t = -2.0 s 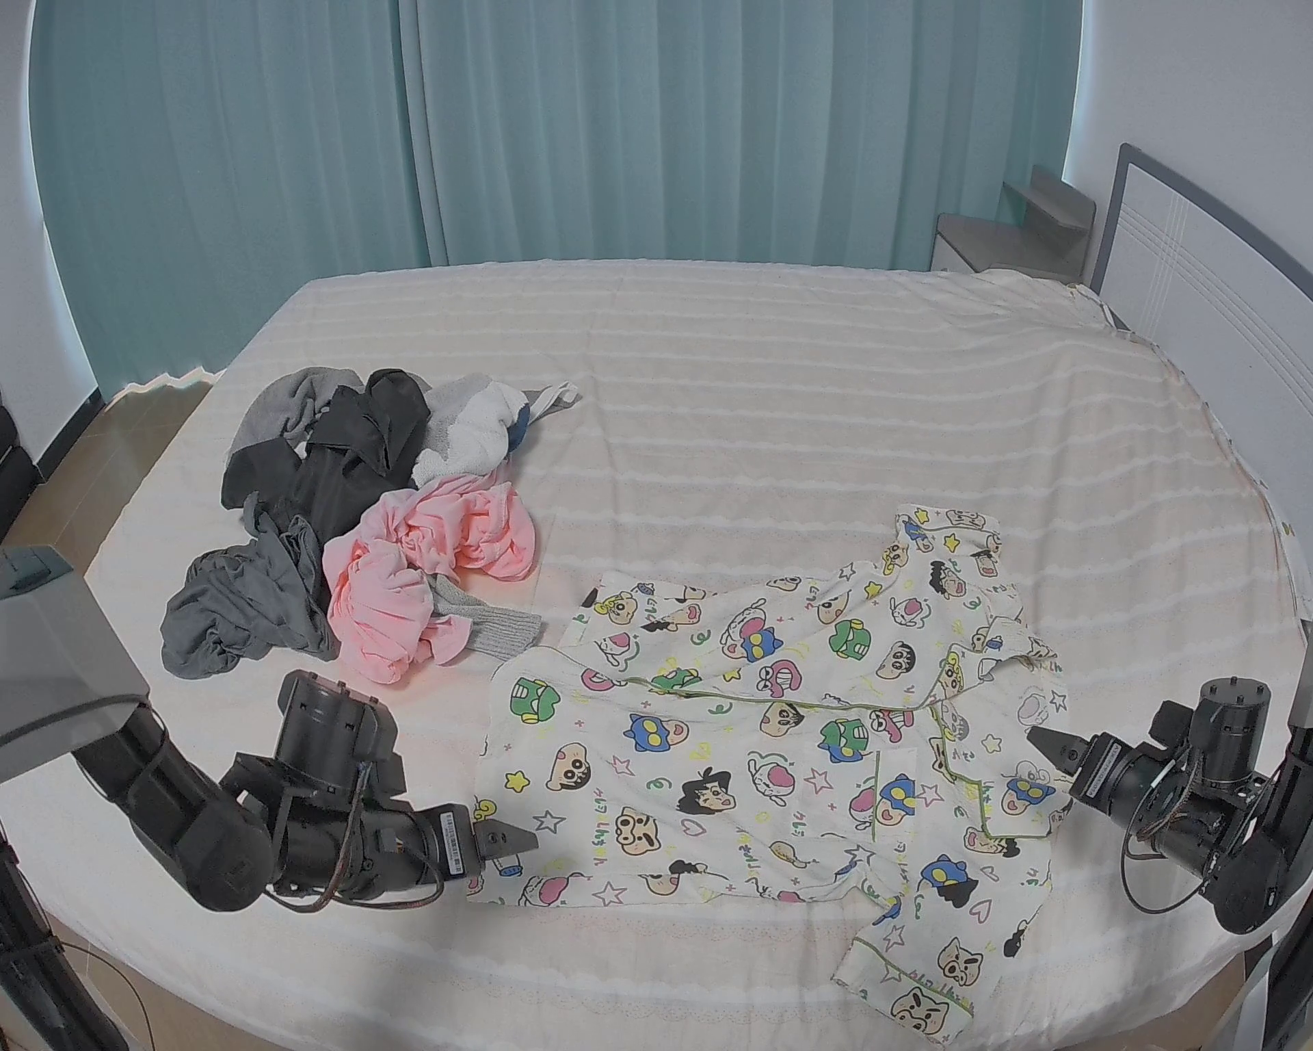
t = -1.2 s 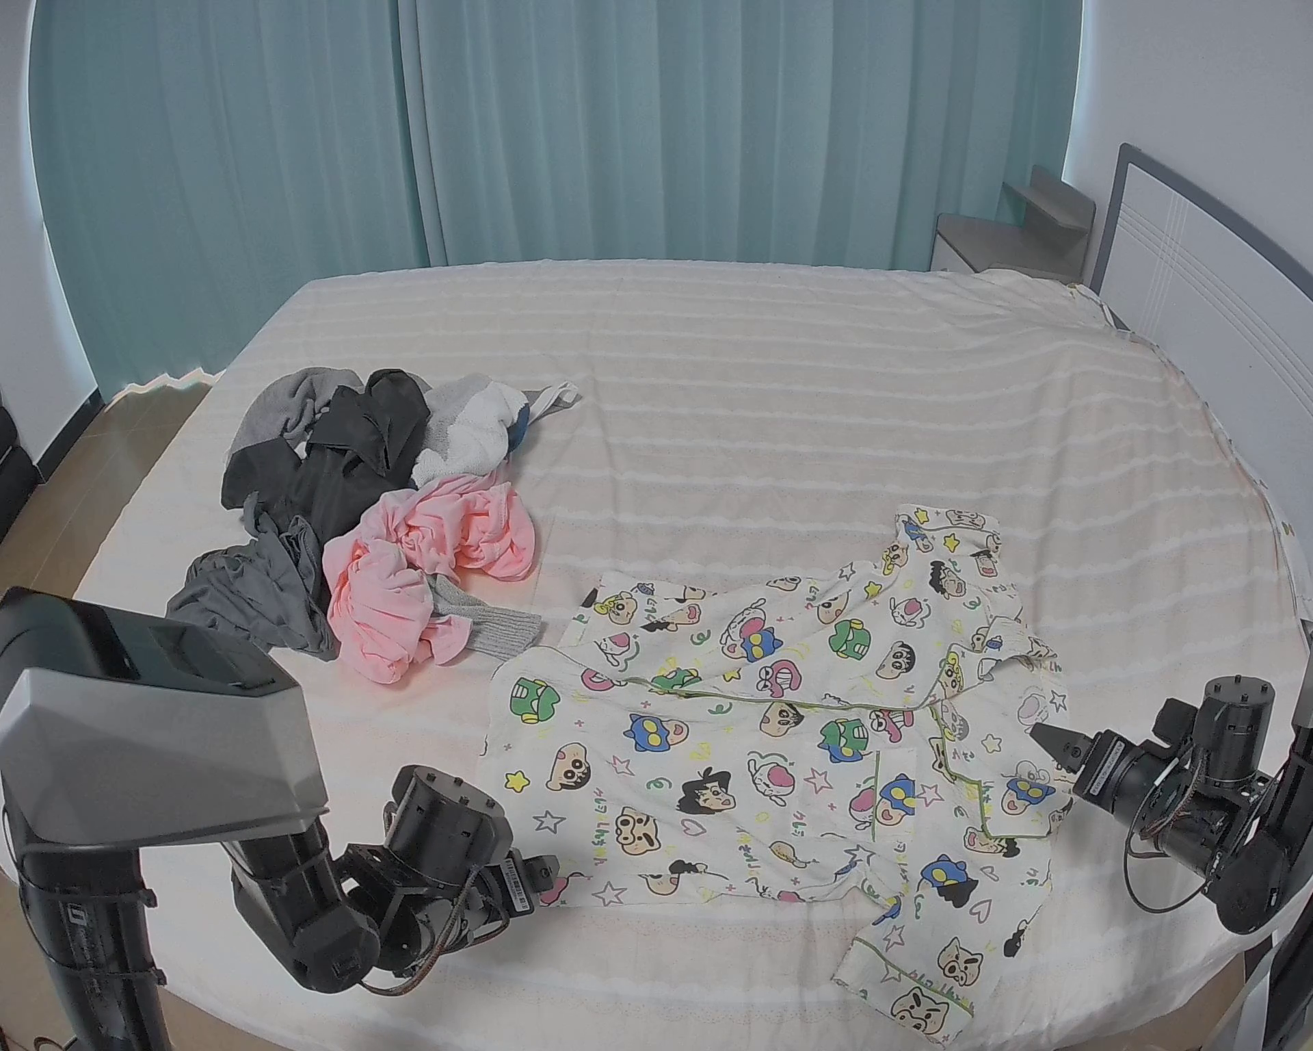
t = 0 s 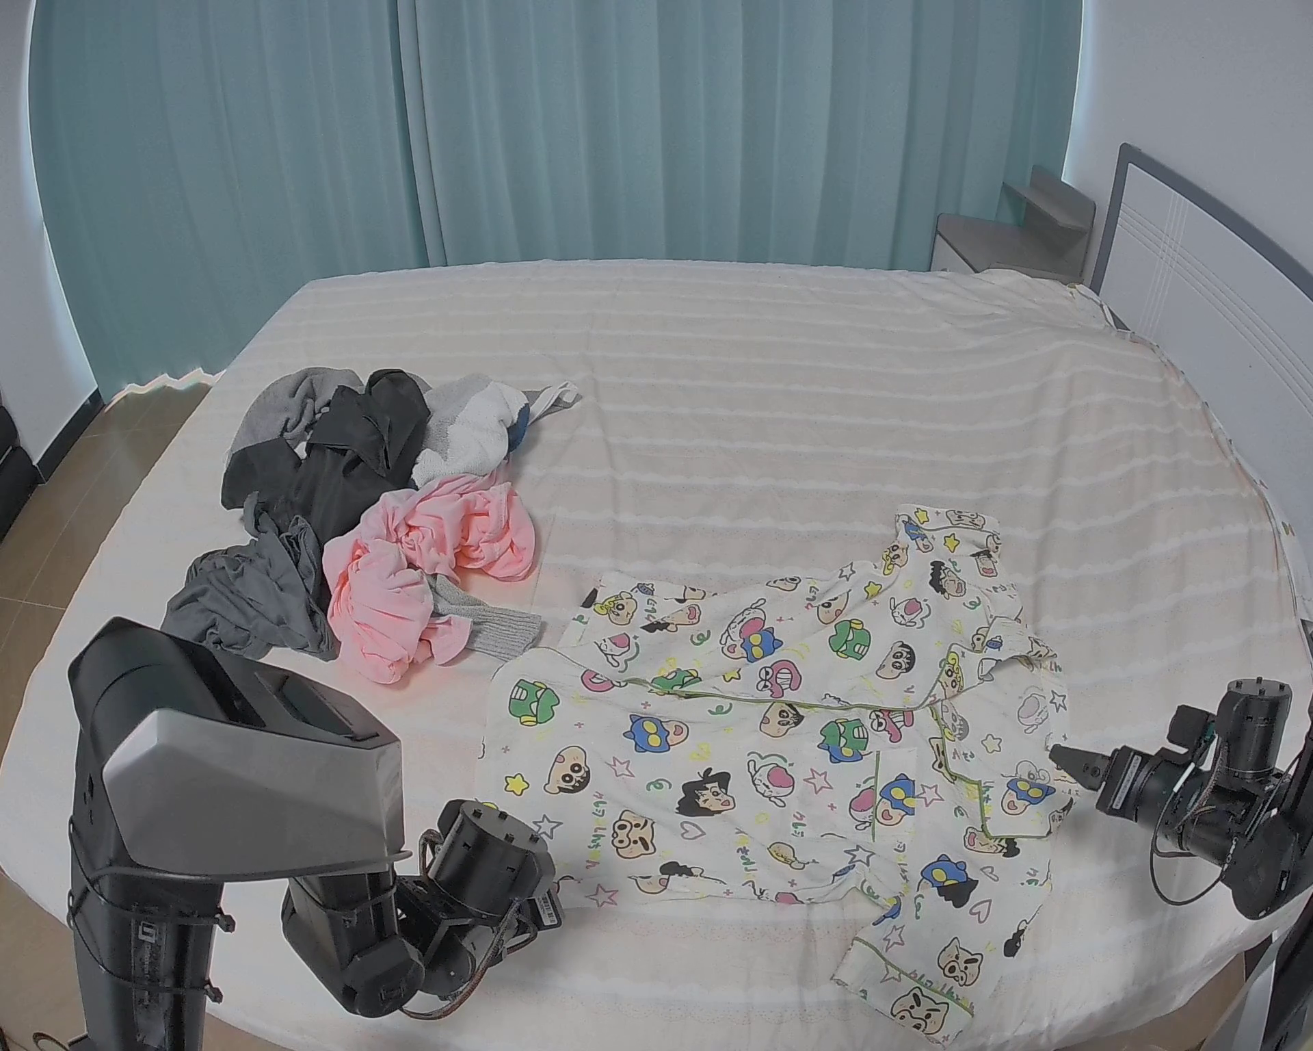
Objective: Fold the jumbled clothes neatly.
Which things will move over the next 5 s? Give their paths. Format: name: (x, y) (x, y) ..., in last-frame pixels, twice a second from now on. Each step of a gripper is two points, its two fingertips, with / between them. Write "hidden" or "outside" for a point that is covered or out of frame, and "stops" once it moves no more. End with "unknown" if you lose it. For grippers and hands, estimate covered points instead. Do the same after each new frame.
white cartoon-print pajama shirt: (817, 751) (814, 753) (812, 753) (812, 753) (812, 754) (811, 758) (806, 773) (800, 802) (796, 819) stops
robot's left gripper: (516, 879)/(521, 878) (503, 885)/(508, 883) (501, 891)/(505, 889) (502, 886)/(506, 885) (501, 890)/(505, 889) (500, 904)/(504, 903) (487, 932)/(492, 931) (479, 966)/(484, 966) (475, 1004)/(480, 1004) (500, 962)/(505, 962) (502, 903)/(506, 902)
robot's right gripper: (1057, 737)/(1117, 756) (1025, 858)/(1086, 853) (983, 927)/(1045, 910) (951, 927)/(1015, 913) (979, 935)/(982, 935) (995, 963)/(998, 962) (1008, 981)/(1011, 980) (1016, 1014)/(1019, 1013) (1026, 1043)/(1029, 1041) (1027, 1026)/(1030, 1024) (1051, 942)/(1054, 941)

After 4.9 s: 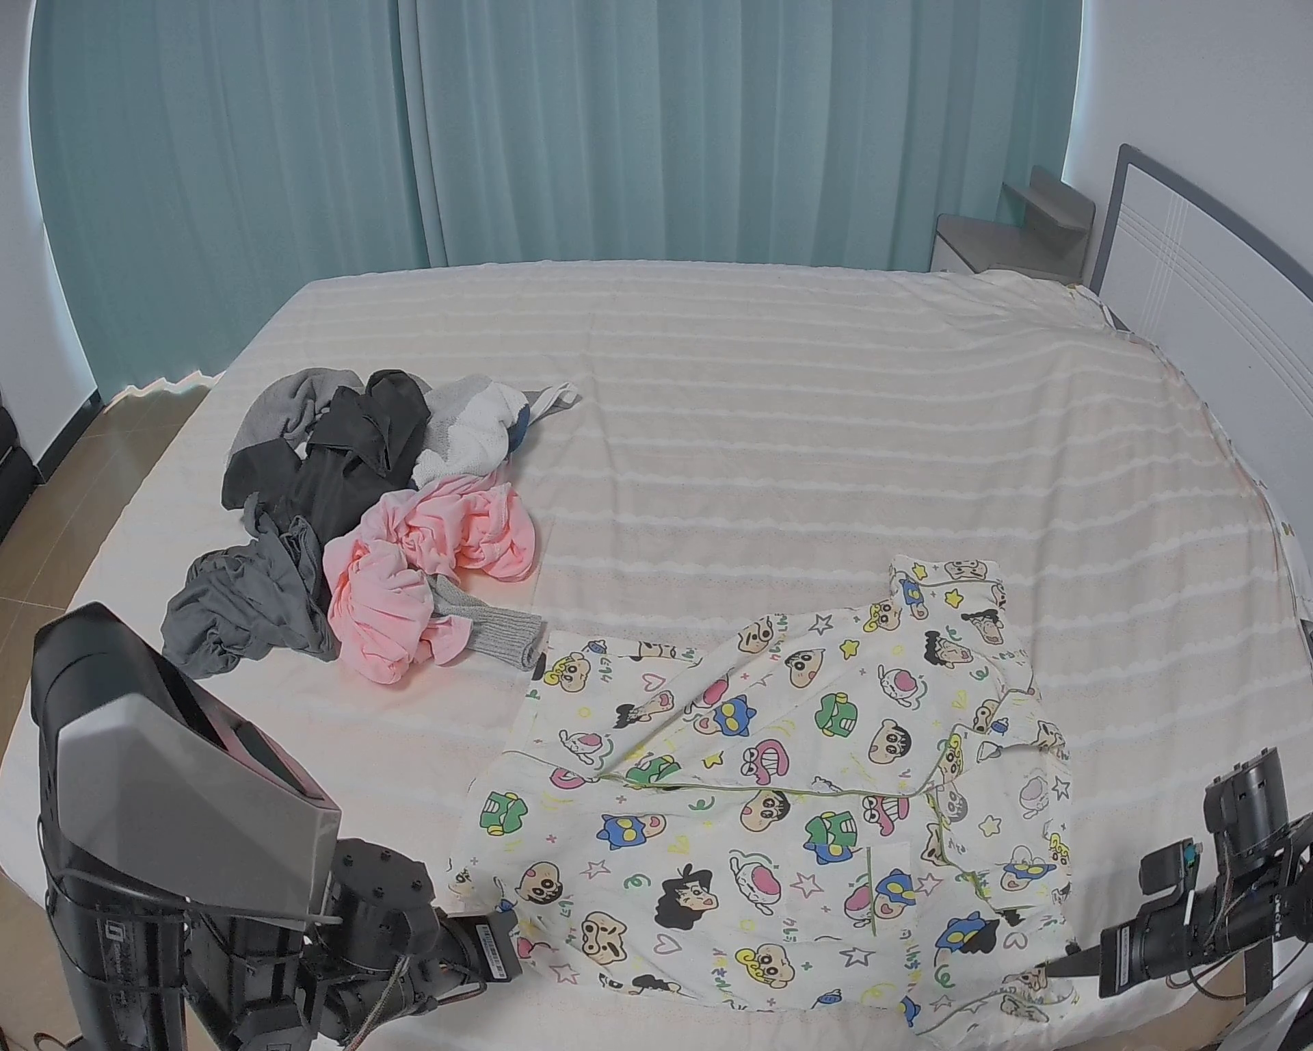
white cartoon-print pajama shirt: (794, 817) (799, 792) (803, 767) (806, 755) (805, 748) (801, 743) stops
robot's left gripper: (506, 916)/(510, 916) (511, 845)/(516, 844) (511, 788)/(515, 786) (525, 741)/(530, 740) (524, 718)/(528, 716) (530, 708)/(534, 707) (529, 704)/(533, 702) (528, 704)/(532, 702) (488, 719)/(564, 680) (431, 726)/(508, 681) (422, 856)/(486, 806)
robot's right gripper: (1047, 961)/(1050, 960) (1059, 891)/(1062, 891) (1067, 834)/(1070, 834) (1072, 792)/(1075, 793) (1064, 763)/(1067, 765) (1054, 771)/(1056, 772) (1049, 739)/(1052, 740) (1045, 723)/(1047, 724) (1019, 699)/(1074, 724) (1064, 656)/(1116, 689) (1028, 723)/(1076, 773)

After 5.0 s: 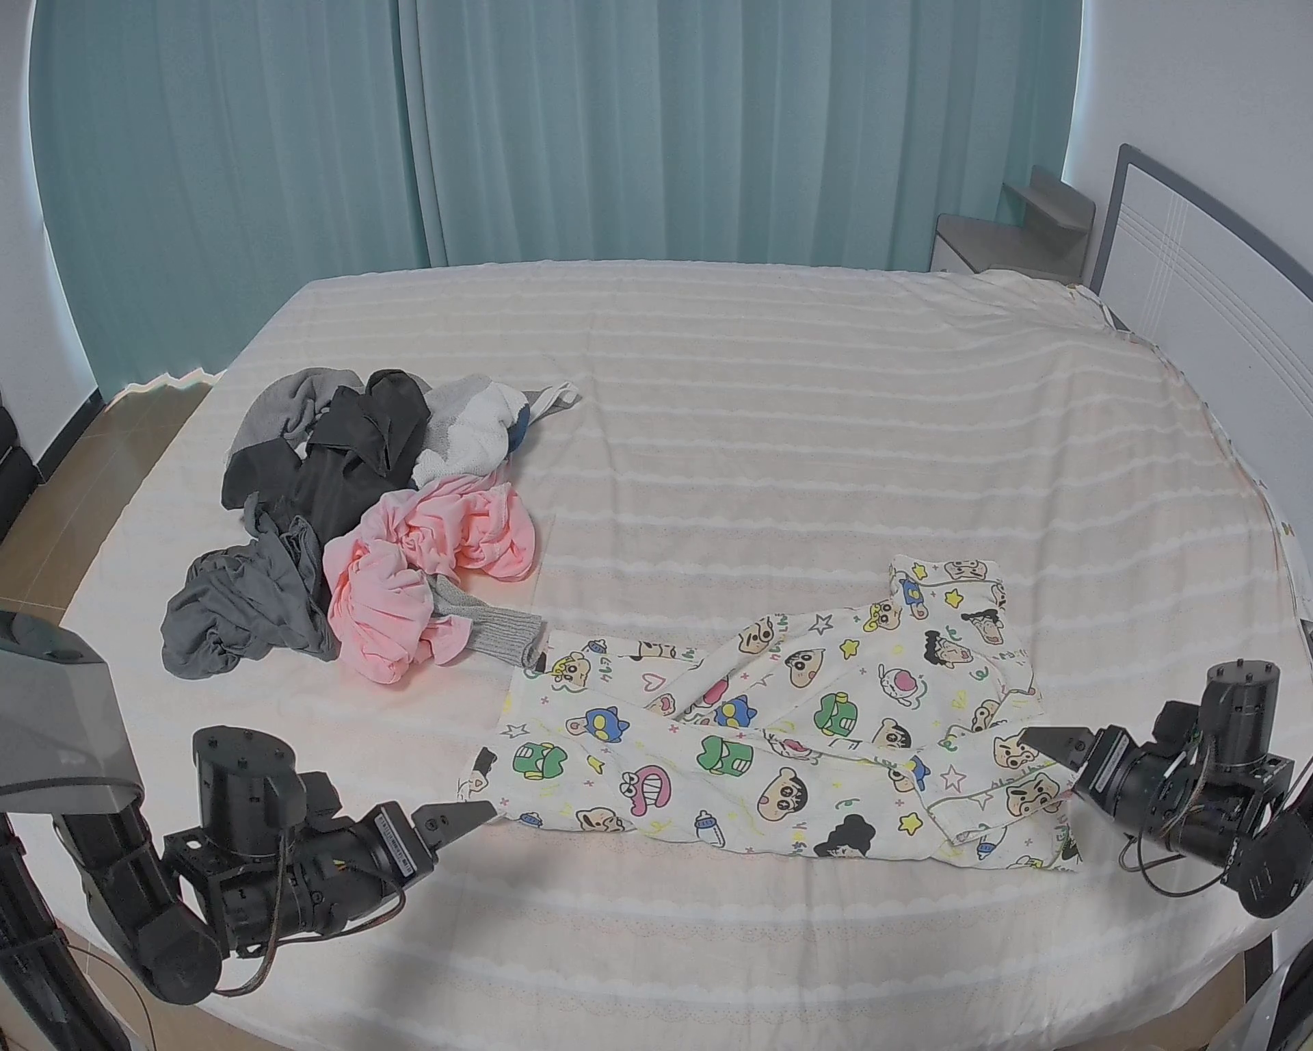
robot's left gripper: (422, 856)/(486, 806) (422, 880)/(483, 833) (417, 880)/(479, 833) (418, 893)/(481, 847) stops
robot's right gripper: (1028, 723)/(1076, 773) (974, 790)/(1022, 855) (932, 791)/(984, 854) (933, 808)/(954, 832) (941, 824)/(943, 827) (912, 842)/(916, 845) (927, 819)/(968, 858) (916, 783)/(970, 851) (918, 758)/(967, 828) (943, 799)/(946, 802) (928, 818)/(931, 821)

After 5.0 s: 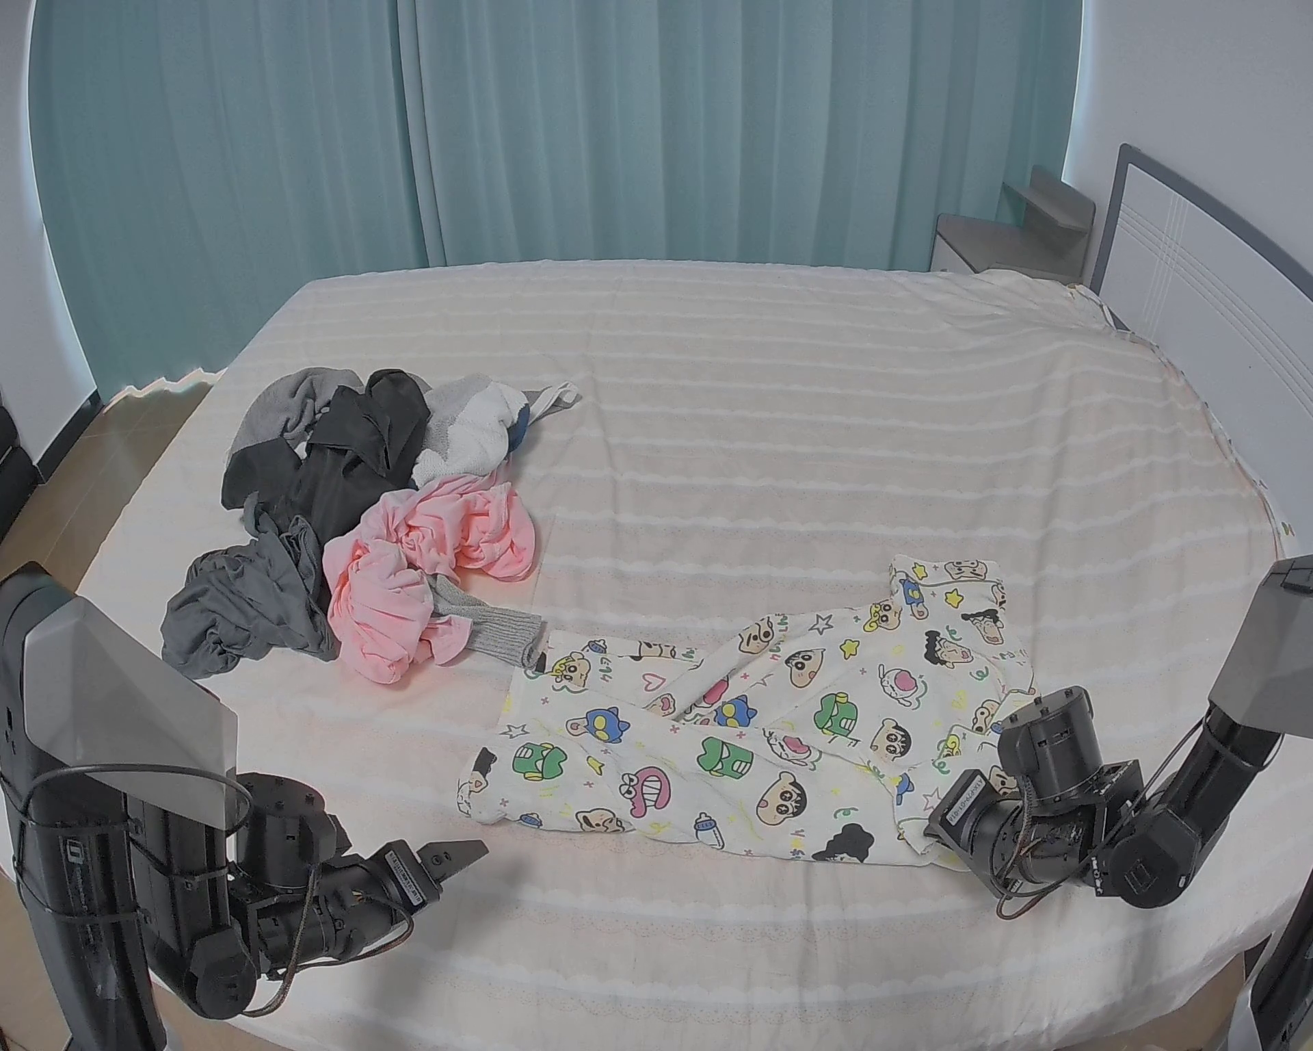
robot's left gripper: (416, 894)/(479, 848) (416, 894)/(479, 848) (416, 895)/(479, 849) (416, 895)/(479, 849) (417, 895)/(480, 849) (417, 895)/(480, 849) (417, 897)/(480, 852) (411, 876)/(475, 832) (412, 778)/(495, 769) (440, 746)/(525, 740) (479, 750)/(562, 740)
robot's right gripper: (928, 818)/(931, 821) (926, 825)/(929, 829) (925, 849)/(928, 852) (902, 829)/(961, 885) (934, 792)/(999, 851) (957, 740)/(1018, 799) (985, 753)/(1041, 807) (1012, 702)/(1065, 764) (1061, 668)/(1115, 726) (1082, 674)/(1140, 717) (1078, 681)/(1136, 721)

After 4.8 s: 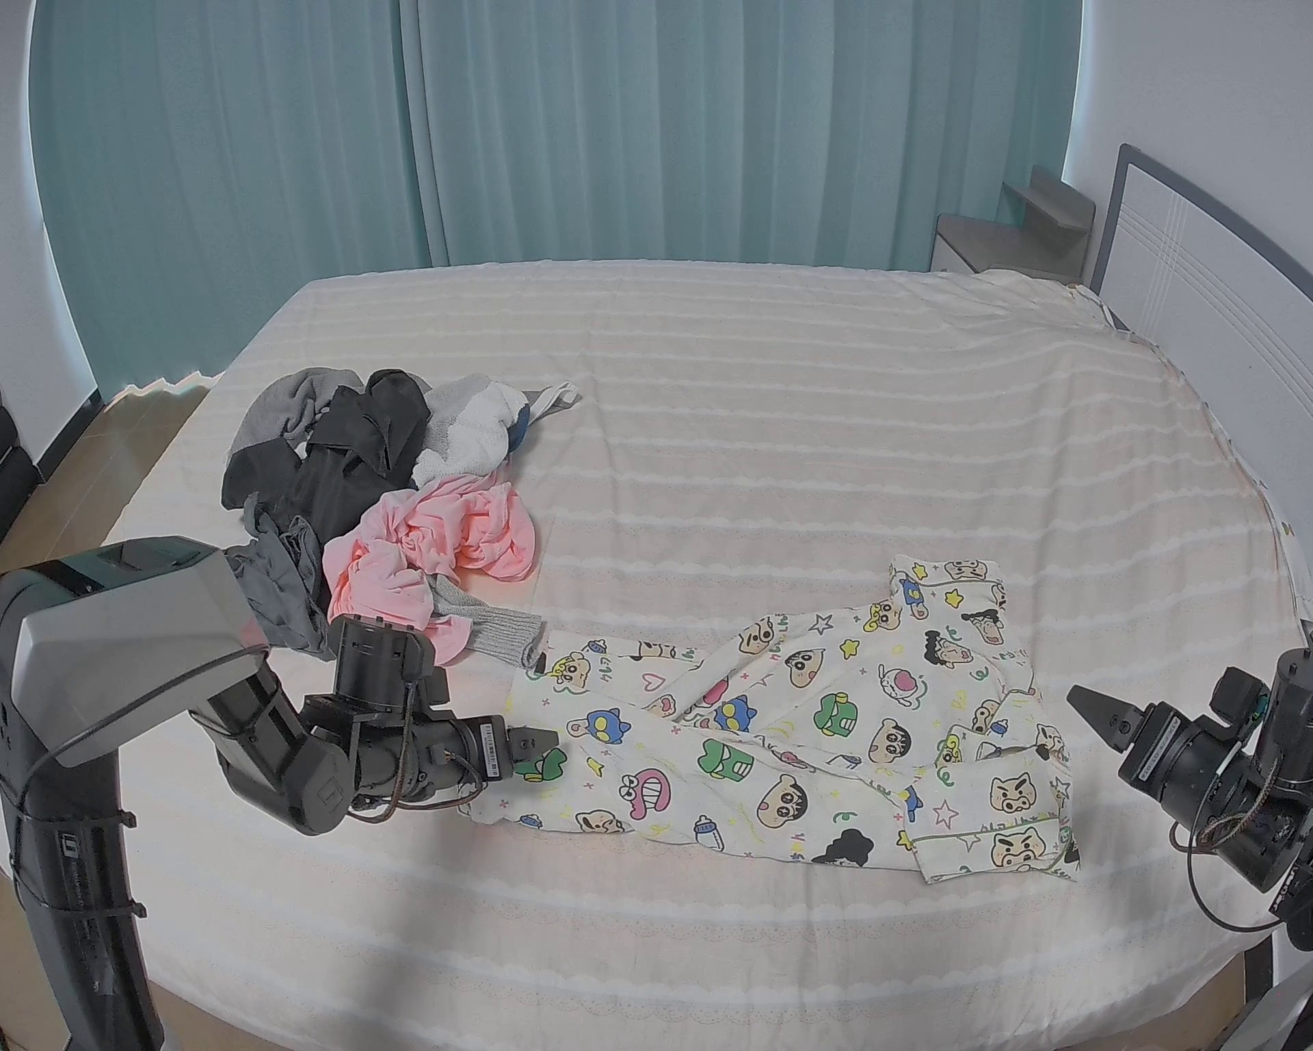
robot's left gripper: (465, 743)/(548, 733) (493, 756)/(555, 748) (510, 777)/(515, 776) (493, 803)/(498, 803) (482, 838)/(486, 838) (457, 844)/(516, 853) (426, 734)/(513, 734) (479, 666)/(565, 652) (515, 696)/(598, 684) (518, 680)/(600, 666) (559, 656)/(563, 656)
robot's right gripper: (1078, 680)/(1137, 721) (1071, 689)/(1130, 728) (1067, 696)/(1127, 735) (1059, 712)/(1120, 748) (1050, 727)/(1113, 760) (1049, 729)/(1112, 763) (1048, 730)/(1112, 764) (1036, 740)/(1101, 770) stops

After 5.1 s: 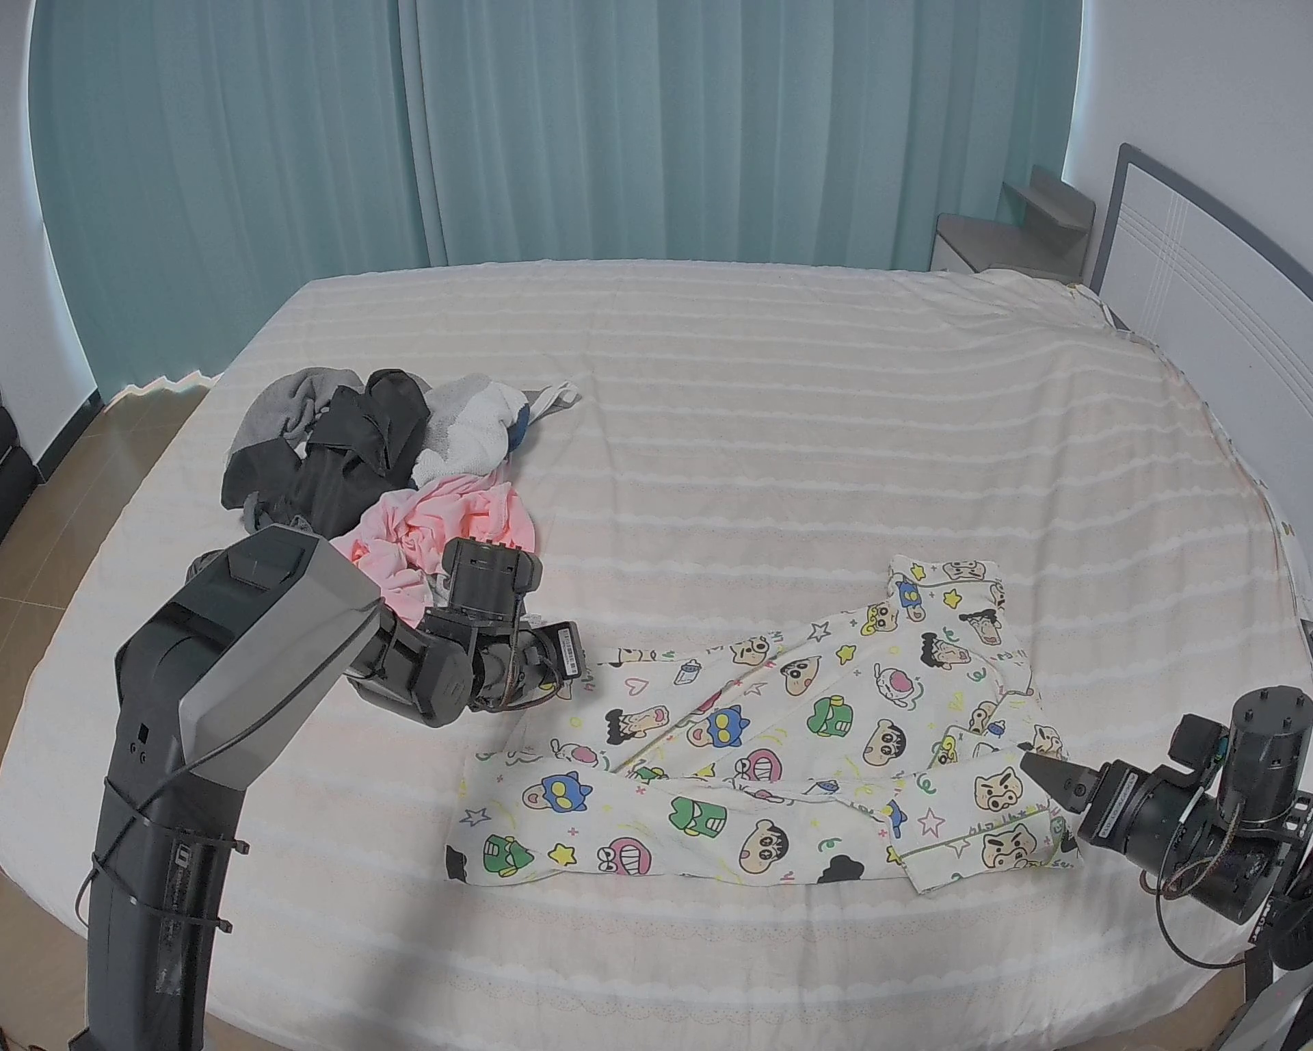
robot's left gripper: (555, 649)/(558, 648) (549, 606)/(553, 605) (537, 584)/(541, 583) (535, 578)/(539, 577) (510, 586)/(563, 570) (468, 604)/(549, 574) (459, 771)/(540, 706) (487, 838)/(564, 773) (484, 867)/(560, 810) (494, 842)/(564, 782) (495, 839)/(564, 781)

